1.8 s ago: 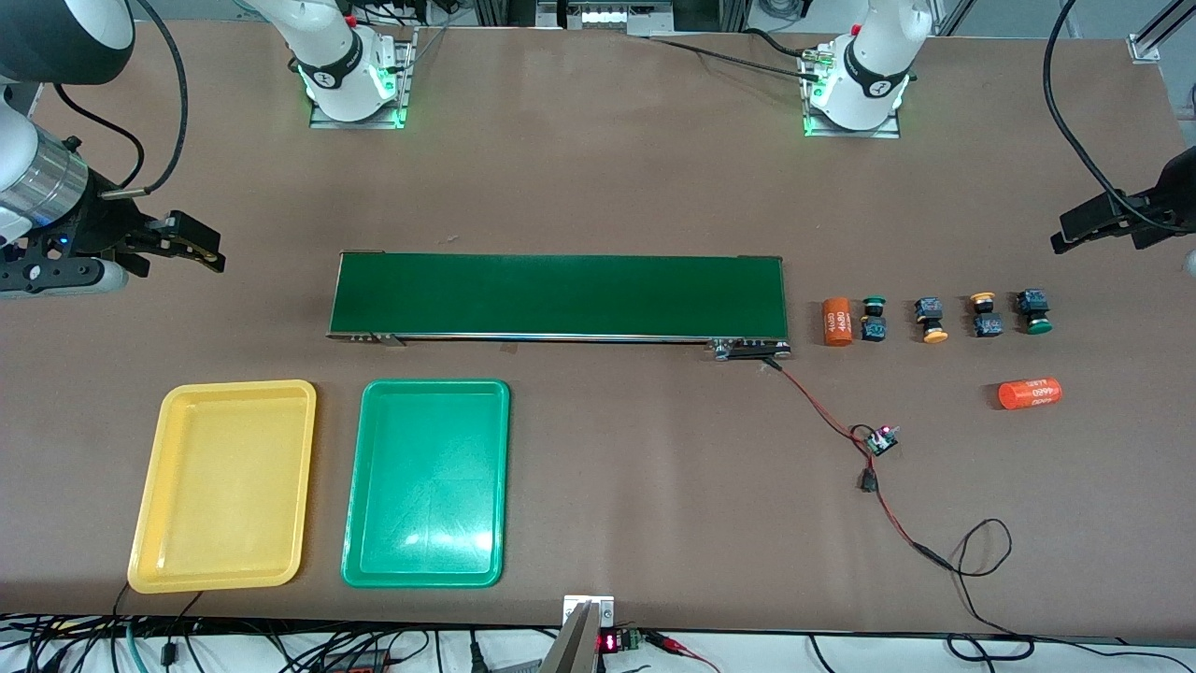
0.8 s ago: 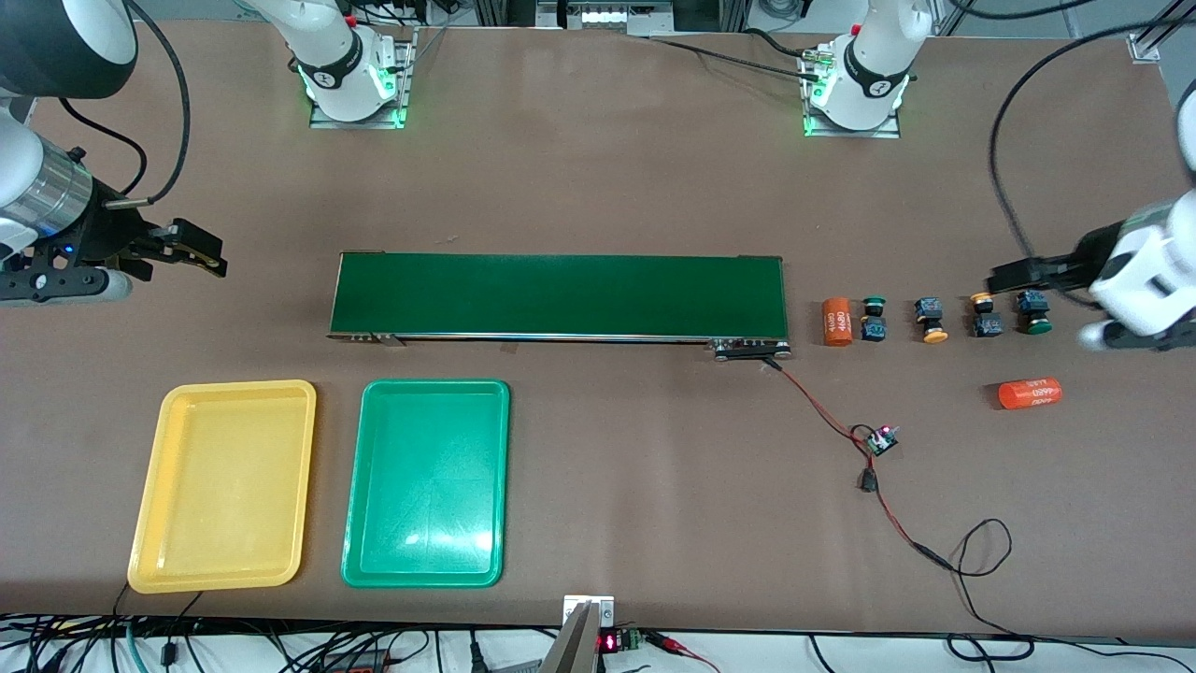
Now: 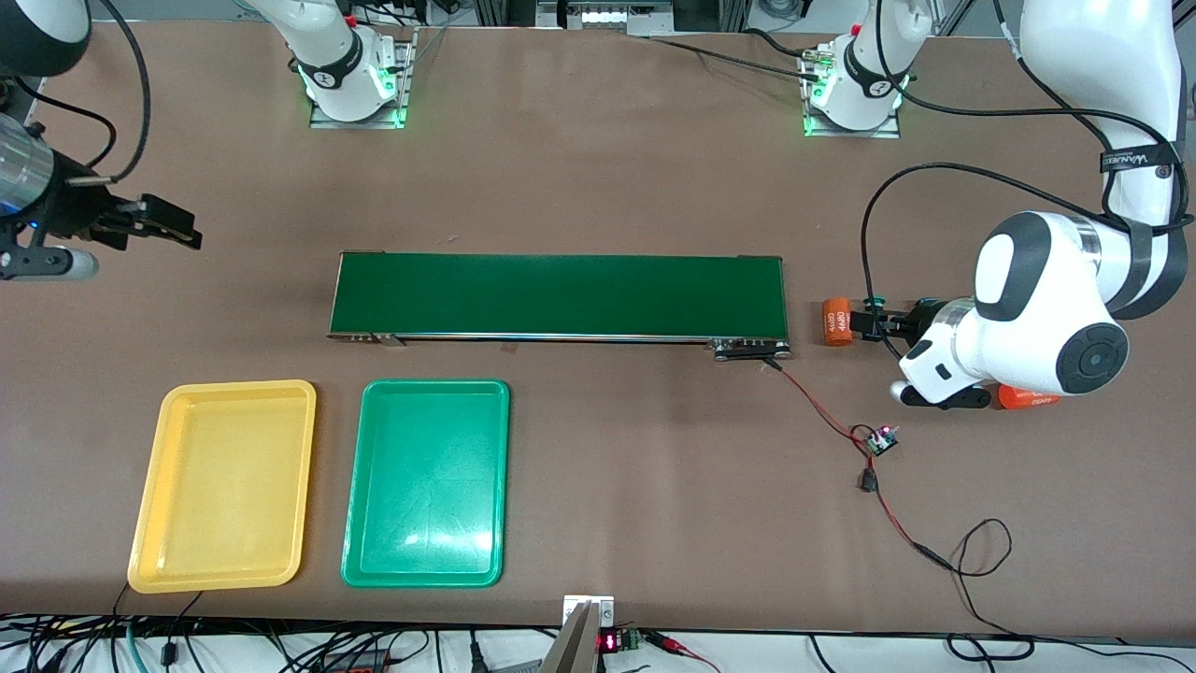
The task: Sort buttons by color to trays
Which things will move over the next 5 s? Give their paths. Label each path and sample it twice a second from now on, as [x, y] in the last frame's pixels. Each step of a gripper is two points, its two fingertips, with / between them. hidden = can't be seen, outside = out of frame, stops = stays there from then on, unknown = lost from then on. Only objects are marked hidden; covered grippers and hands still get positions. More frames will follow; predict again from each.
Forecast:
robot's left gripper: [853, 318]/[906, 320] [859, 325]/[911, 326] [853, 319]/[903, 320] [831, 313]/[879, 316] [825, 318]/[870, 327] [809, 314]/[853, 324] [801, 311]/[845, 323] [802, 312]/[845, 323] [803, 313]/[840, 322] [809, 317]/[832, 323] [832, 313]/[855, 328]
robot's right gripper: [127, 243]/[196, 243] [99, 266]/[165, 275] [66, 293]/[129, 306] [80, 283]/[143, 297] [100, 289]/[162, 303] [98, 294]/[159, 308] [98, 315]/[158, 330] [87, 315]/[147, 331] stops

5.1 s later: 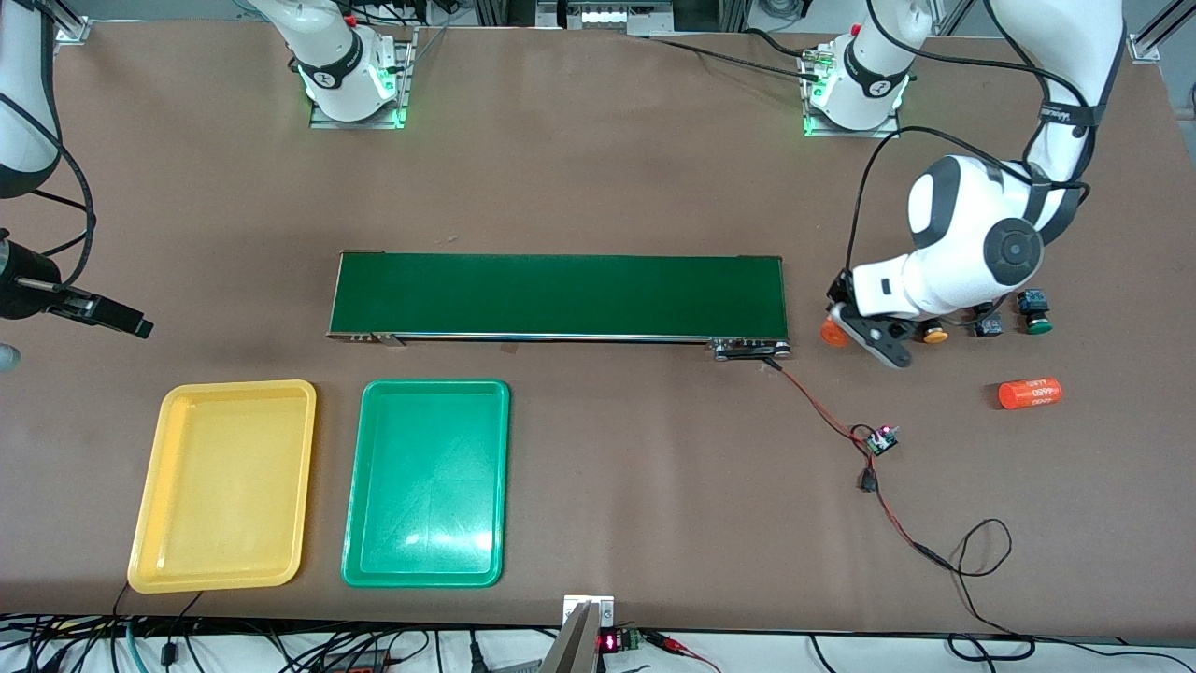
orange cylinder with white print: [839, 325] [787, 304] [757, 295] [739, 295] [736, 295] [736, 297] [728, 295] [721, 295] [713, 295] [705, 295] [698, 295]
robot's left gripper: [829, 308]/[849, 325] [781, 283]/[793, 307] [773, 286]/[776, 311] [752, 287]/[752, 313] [750, 288]/[750, 313] [752, 279]/[752, 324] [851, 294]/[869, 346] [886, 292]/[921, 336] [856, 293]/[903, 313] [859, 310]/[905, 324] [857, 316]/[902, 328]
robot's right gripper: [87, 315]/[146, 331] [88, 315]/[147, 331] [92, 317]/[151, 333] [83, 329]/[143, 345] [76, 329]/[135, 344] [75, 329]/[135, 344] [70, 329]/[131, 342] stops

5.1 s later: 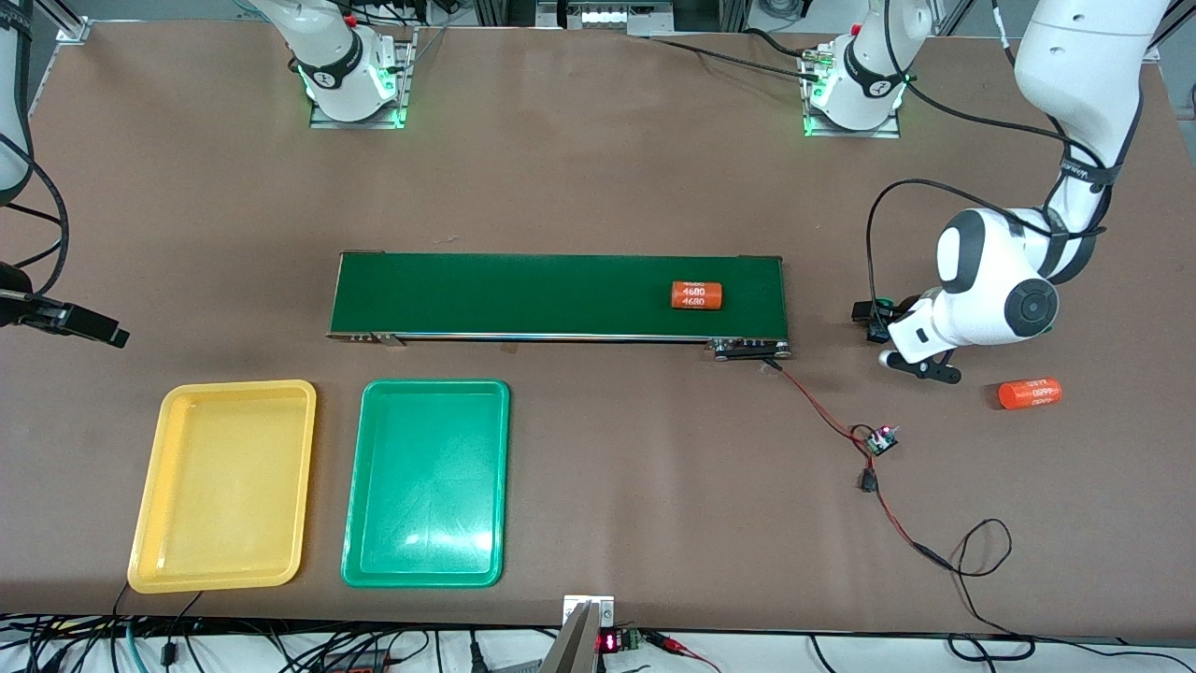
orange cylinder with white print: [697, 295] [689, 295] [680, 295] [672, 295] [664, 293] [655, 293] [647, 293] [639, 292] [632, 292] [624, 292] [615, 292]
green push button: [878, 320] [880, 320] [882, 316] [866, 311] [815, 307] [778, 303] [769, 303] [759, 303] [751, 303] [741, 303] [734, 303]
robot's left gripper: [856, 317]/[900, 329] [856, 319]/[895, 328] [866, 322]/[886, 327] [856, 311]/[877, 318] [797, 308]/[819, 315] [761, 302]/[782, 309] [748, 305]/[778, 315] [812, 316]/[861, 326] [909, 328]/[959, 330] [921, 312]/[967, 310] [916, 318]/[961, 317]

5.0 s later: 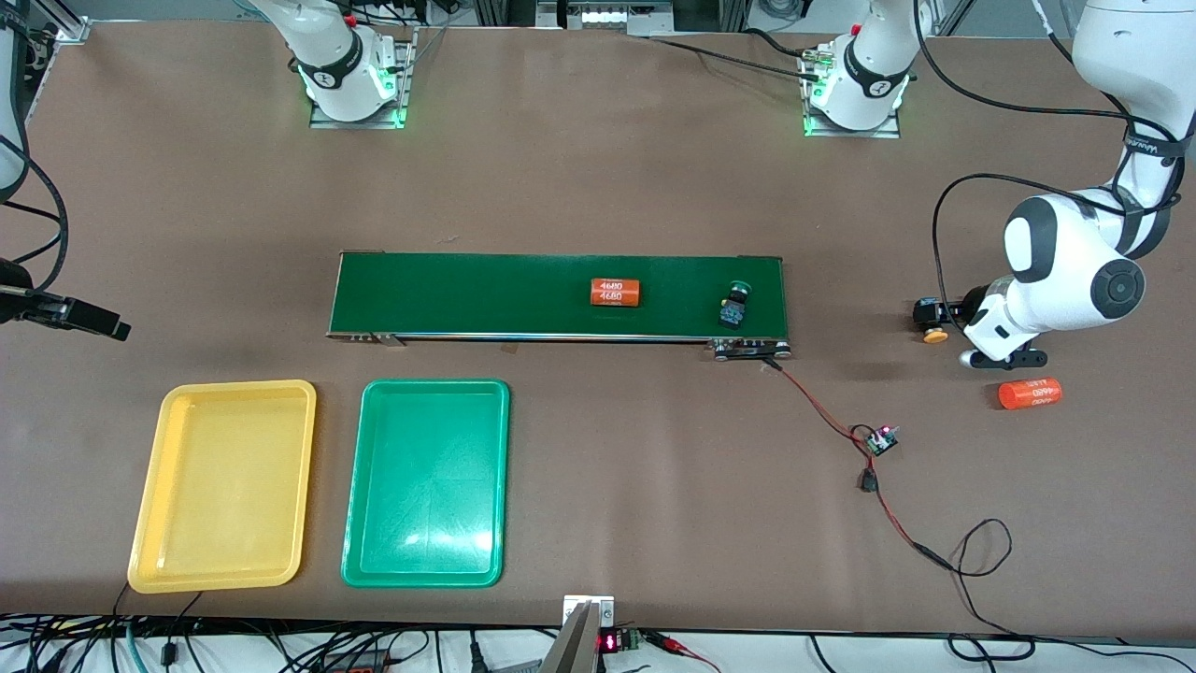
orange cylinder with white print: [615, 292] [607, 292] [598, 292] [590, 292] [582, 292] [575, 292] [567, 292] [560, 292] [552, 292] [545, 292] [536, 292]
green push button: [734, 303] [726, 303] [718, 303] [710, 303] [702, 303] [695, 303] [687, 303] [679, 303] [672, 303] [665, 303] [656, 303]
yellow push button: [931, 320] [931, 320] [931, 319] [935, 318] [885, 314] [823, 309] [766, 305] stops
robot's left gripper: [916, 318]/[961, 317] [907, 314]/[950, 314] [915, 315]/[935, 315] [918, 311]/[938, 312] [902, 317]/[924, 321] [799, 300]/[821, 304] [759, 301]/[780, 306] stops
robot's right gripper: [63, 322]/[124, 333] [64, 317]/[126, 329] [26, 313]/[94, 326] [25, 312]/[92, 325] [25, 312]/[93, 325] [31, 314]/[99, 326] [27, 313]/[96, 326] [20, 313]/[92, 326] outside/[68, 327] outside/[57, 325] outside/[52, 324]

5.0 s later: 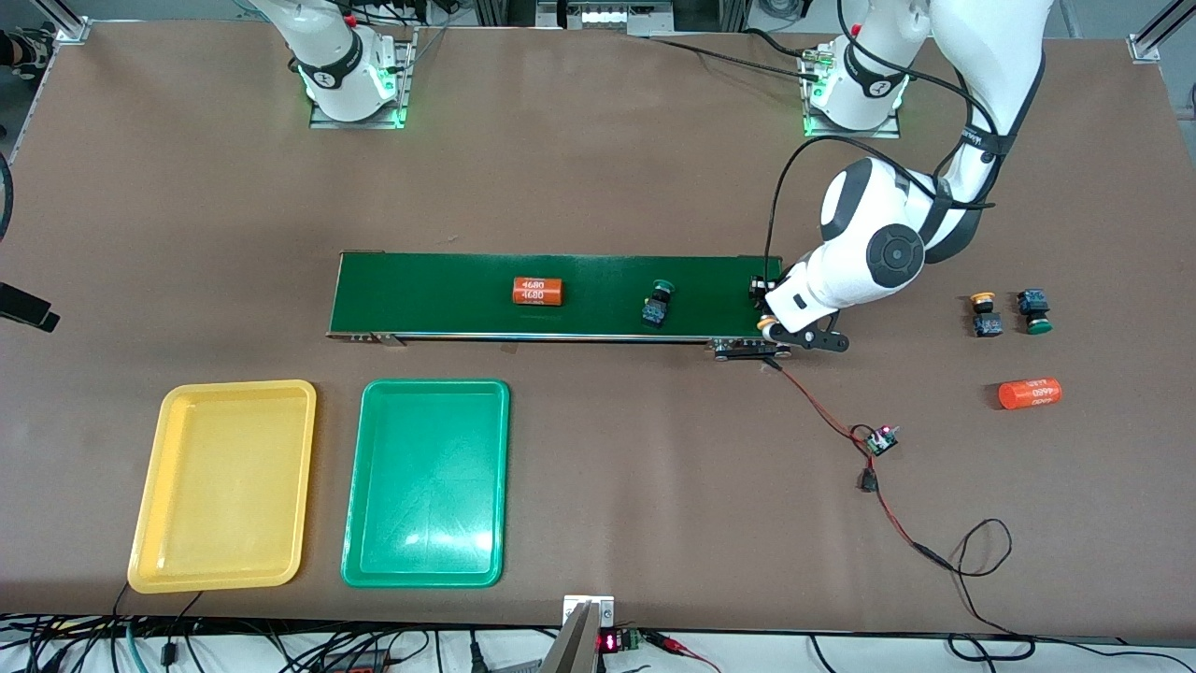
orange cylinder with white print: [536, 292] [530, 292] [522, 291] [514, 290] [508, 290] [501, 290] [492, 290] [485, 290] [477, 290] [470, 290] [462, 290]
green push button: [656, 303] [648, 303] [641, 303] [634, 303] [626, 303] [619, 303] [611, 303] [604, 303] [596, 303] [588, 303] [579, 303]
yellow push button: [764, 307] [764, 307] [761, 307] [753, 308] [747, 308] [738, 308] [731, 308] [724, 307] [716, 307] [707, 307] [699, 307]
yellow push button: [985, 314] [985, 314] [985, 314] hidden [985, 314] [985, 314] [985, 314] [985, 314] [987, 314] [988, 304] [948, 298]
robot's left gripper: [755, 298]/[775, 302] [754, 298]/[774, 302] [760, 305]/[807, 313] [898, 314]/[944, 305] [961, 307]/[1005, 293] [983, 323]/[1026, 314] [982, 334]/[1026, 328] [976, 335]/[1019, 333] [978, 327]/[1002, 327] [979, 316]/[999, 316] [956, 306]/[977, 309]
robot's right gripper: outside/[52, 324] outside/[44, 303] outside/[53, 299] [11, 290]/[87, 303] [16, 284]/[91, 297] [22, 285]/[97, 296] [66, 291]/[132, 299] [48, 262]/[112, 274] [25, 222]/[87, 234] [46, 215]/[106, 222] [113, 197]/[166, 204]

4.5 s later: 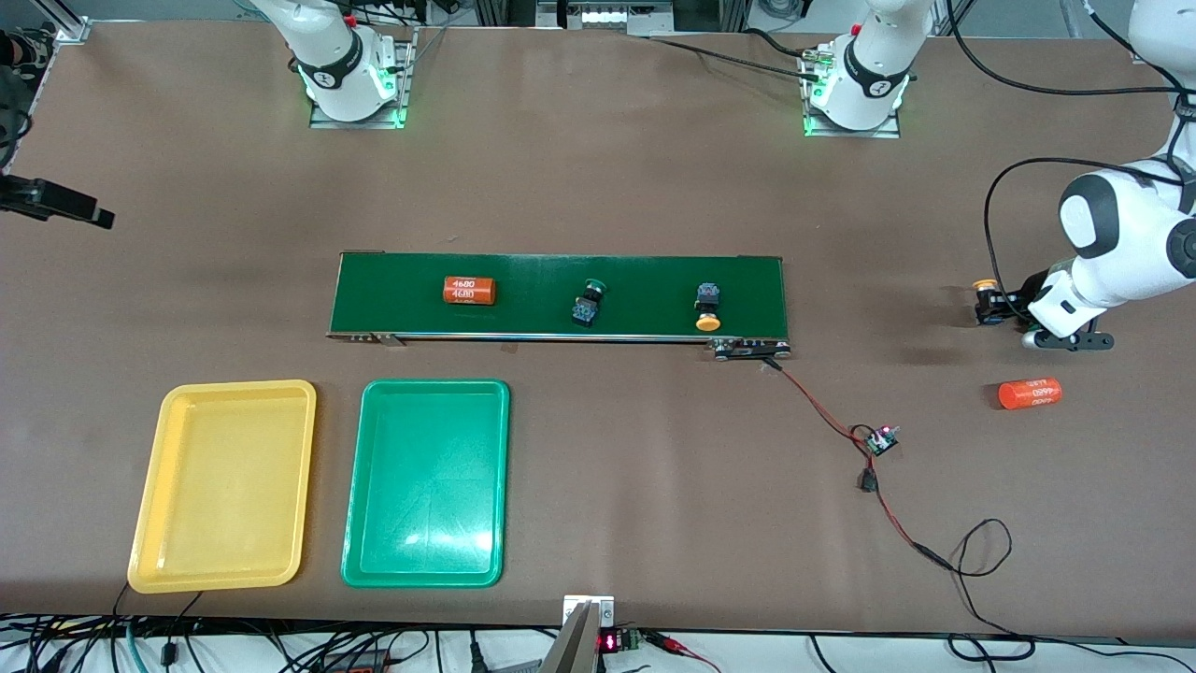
orange cylinder with white print: [469, 290] [461, 290] [453, 290] [445, 290] [437, 290] [430, 290] [422, 290] [415, 290] hidden hidden [392, 290]
green push button: [587, 303] [579, 303] [570, 303] [562, 303] [555, 303] [547, 303] [539, 303] [532, 303] [525, 303] [518, 301] [510, 301]
yellow push button: [706, 307] [699, 307] [691, 307] [684, 307] [675, 307] [667, 307] [659, 307] [652, 307] [645, 307] [638, 307] [630, 307]
yellow push button: [989, 303] [944, 298] [899, 293] [856, 290] [817, 292] [777, 294] [771, 297] [766, 299] [763, 299] [757, 299] [751, 299]
robot's left gripper: [979, 314]/[999, 315] [953, 306]/[974, 310] [902, 306]/[925, 311] [835, 299]/[858, 303] [791, 303]/[814, 307] [767, 306]/[789, 310] [760, 312]/[781, 315] [755, 311]/[776, 314] [750, 311]/[772, 314] [743, 309]/[777, 313] [749, 308]/[800, 313]
robot's right gripper: [51, 215]/[111, 222] [116, 196]/[169, 202] [173, 206]/[222, 219] [238, 233]/[288, 245] [279, 249]/[330, 257] [297, 254]/[351, 258] [326, 273]/[378, 279] [366, 290]/[417, 299] [402, 297]/[452, 307] [423, 298]/[475, 305] [395, 251]/[453, 251]

